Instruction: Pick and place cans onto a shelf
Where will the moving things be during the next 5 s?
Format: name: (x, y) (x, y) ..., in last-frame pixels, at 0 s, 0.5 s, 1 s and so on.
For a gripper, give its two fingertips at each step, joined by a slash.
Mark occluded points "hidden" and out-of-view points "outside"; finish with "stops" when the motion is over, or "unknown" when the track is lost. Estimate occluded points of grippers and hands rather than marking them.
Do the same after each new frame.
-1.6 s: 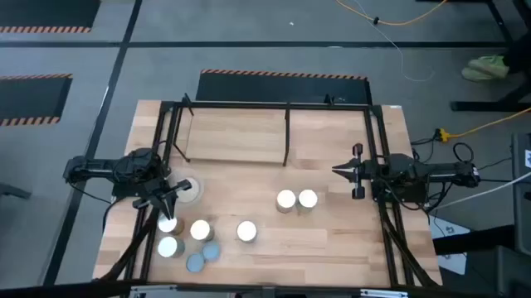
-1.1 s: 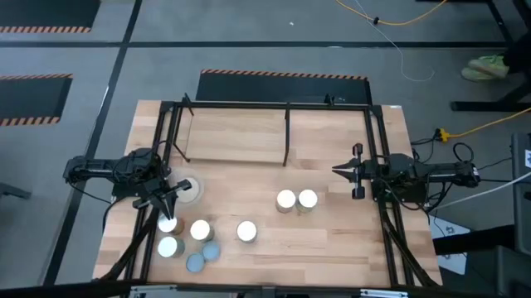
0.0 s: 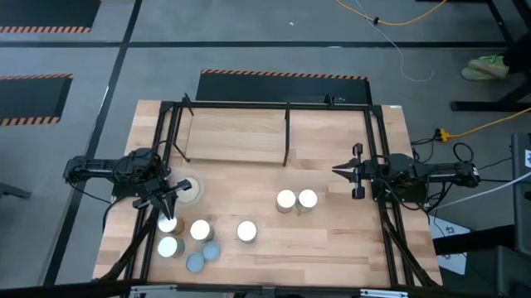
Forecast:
robot's left gripper: (171, 219)/(169, 220) (184, 211)/(182, 213) (210, 170)/(210, 172) (210, 170)/(210, 171) (204, 161)/(204, 162) (202, 153)/(201, 158) (202, 151)/(200, 160) (203, 151)/(201, 159) (208, 151)/(207, 159) (212, 147)/(210, 155) (227, 160)/(226, 167)

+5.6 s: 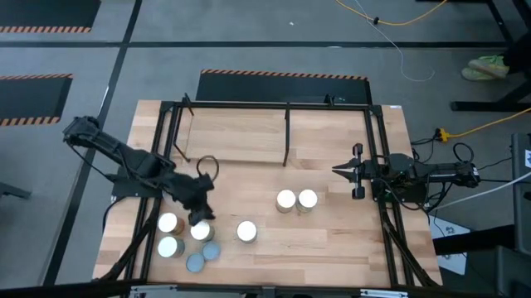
green-label can: (202, 231) (202, 231) (202, 231) (202, 232) (205, 229) (208, 223) (212, 218) (219, 197) (229, 166) (222, 134) (212, 116)
robot's left gripper: (212, 214)/(214, 220) (193, 219)/(197, 225) (194, 220)/(199, 227) (195, 221)/(198, 224) (197, 222)/(197, 222) (198, 220)/(198, 220) (204, 211)/(204, 211) (212, 197)/(212, 197) (221, 162)/(221, 162) (215, 115)/(215, 115) (203, 110)/(203, 110)

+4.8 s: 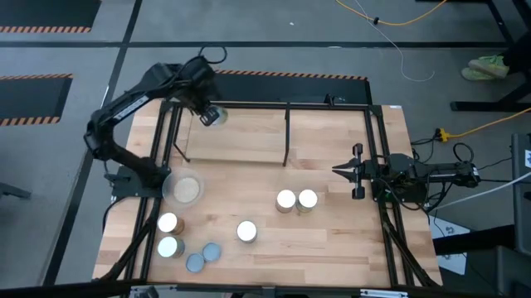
green-label can: (216, 115) (206, 118) stops
robot's left gripper: (208, 108)/(208, 108) (201, 110)/(201, 110) (201, 109)/(201, 109) (201, 108)/(201, 108) (201, 107)/(202, 108) (202, 105)/(204, 107) (203, 104)/(205, 107) (209, 103)/(212, 105) (222, 113)/(225, 115) (241, 147)/(243, 151) (239, 192)/(241, 196)

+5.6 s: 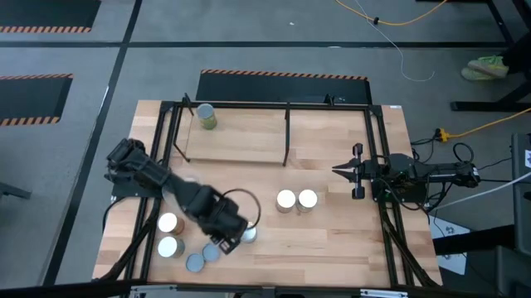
robot's left gripper: (215, 236)/(219, 240) (192, 255)/(196, 258) (179, 255)/(184, 258) (169, 249)/(174, 252) (173, 248)/(177, 252) (175, 247)/(179, 250) (174, 246)/(178, 249) (172, 249)/(173, 250) (176, 263)/(176, 263) (215, 237)/(215, 237) (226, 181)/(226, 181)

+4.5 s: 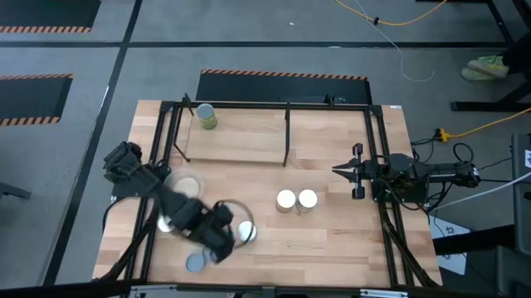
teal-label can: hidden hidden (219, 140) (212, 137) (206, 142) stops
robot's left gripper: (215, 237)/(215, 237) (226, 181)/(226, 181) (222, 143)/(222, 143) (219, 136)/(219, 136) (210, 144)/(210, 144) (207, 142)/(207, 143) (206, 140)/(208, 143) (207, 140)/(210, 143) (222, 145)/(225, 148) (214, 189)/(217, 192) (187, 222)/(191, 225)

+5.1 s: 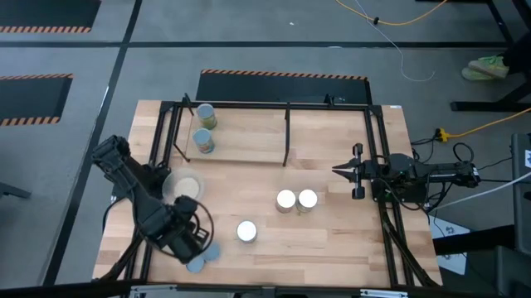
orange-label can: hidden hidden hidden hidden hidden hidden hidden (236, 199) (232, 160) (227, 107) (227, 104)
robot's left gripper: (183, 226)/(187, 229) (174, 230)/(178, 231) (169, 227)/(173, 228) (172, 225)/(176, 226) (170, 225)/(174, 227) (171, 226)/(173, 227) (181, 242)/(181, 242) (223, 215)/(223, 215) (240, 155)/(240, 155) (225, 107)/(225, 107) (231, 108)/(231, 108)

